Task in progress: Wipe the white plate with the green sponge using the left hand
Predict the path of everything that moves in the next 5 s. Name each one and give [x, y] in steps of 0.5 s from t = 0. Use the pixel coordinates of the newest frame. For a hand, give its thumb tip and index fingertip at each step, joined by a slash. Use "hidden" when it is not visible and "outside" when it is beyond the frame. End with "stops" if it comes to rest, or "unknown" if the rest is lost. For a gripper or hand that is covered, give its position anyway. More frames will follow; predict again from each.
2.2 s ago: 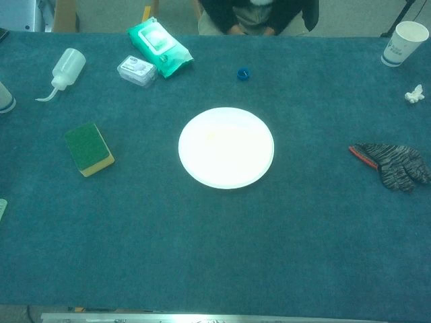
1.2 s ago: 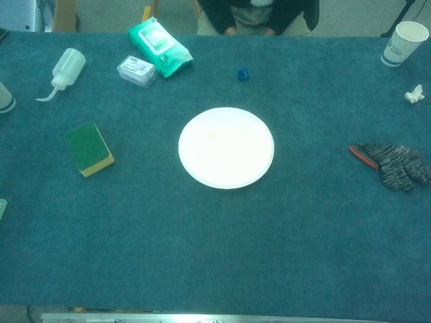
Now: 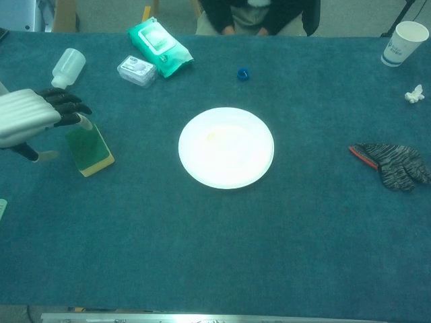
green and yellow sponge: [90, 149] [90, 149] [89, 148] [87, 146] [84, 147] [87, 151] [86, 151] [85, 150] [89, 139] [81, 133] [93, 131]
five-fingered robot hand: [58, 154]/[90, 129] [66, 150]/[100, 129] [69, 148]/[103, 129] [70, 147]/[104, 127] [65, 146]/[104, 123] [62, 147]/[105, 121] [63, 150]/[102, 130] [65, 147]/[98, 129] [69, 139]/[100, 118] [61, 134]/[90, 112] [74, 133]/[101, 109]

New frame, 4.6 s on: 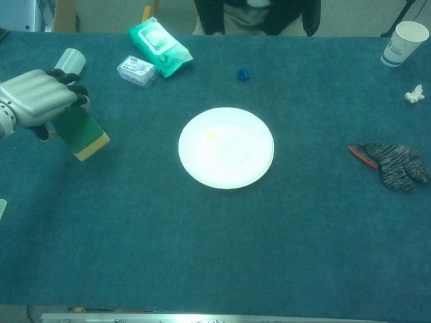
green and yellow sponge: [79, 132] [97, 131] [128, 129] [157, 126] [181, 124] [202, 128] [201, 129] [194, 130] [197, 133] [210, 142] [216, 152]
five-fingered robot hand: [59, 133]/[87, 111] [78, 133]/[104, 109] [110, 130]/[133, 105] [140, 127]/[161, 101] [164, 125]/[186, 99] [183, 128]/[207, 101] [182, 130]/[207, 103] [177, 131]/[200, 106] [180, 134]/[202, 110] [192, 142]/[215, 118] [198, 151]/[221, 127]

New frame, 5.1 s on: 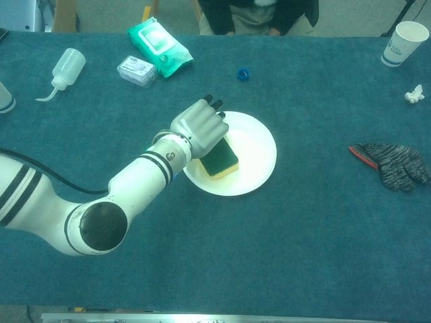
green and yellow sponge: [216, 154] [210, 149] [216, 144] [224, 138] [208, 135] [190, 129] [196, 132] [197, 135] [192, 134] stops
white plate: [228, 153] [219, 155] [215, 155] stops
five-fingered robot hand: [199, 153]/[222, 129] [192, 148]/[217, 124] [197, 143]/[224, 118] [204, 137]/[232, 112] [189, 135]/[216, 109] [172, 130]/[199, 104] [178, 132]/[205, 107] [179, 135]/[206, 111] [174, 134]/[201, 110] [176, 135]/[205, 111] [176, 132]/[205, 108]

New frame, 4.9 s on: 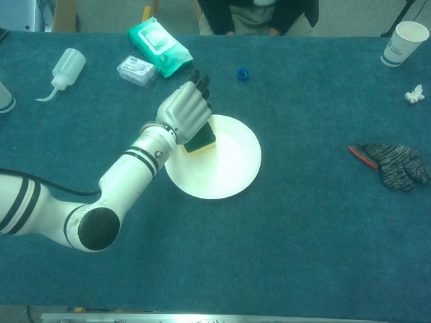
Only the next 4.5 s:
green and yellow sponge: [197, 133] [185, 129] [188, 134] [189, 137] [168, 132] [138, 133] [123, 132] stops
five-fingered robot hand: [178, 133]/[207, 109] [167, 129]/[196, 106] [169, 133]/[198, 109] [170, 136]/[200, 112] [149, 131]/[180, 105] [118, 133]/[147, 105] [101, 129]/[130, 97] [83, 119]/[113, 78] [47, 104]/[64, 63] outside

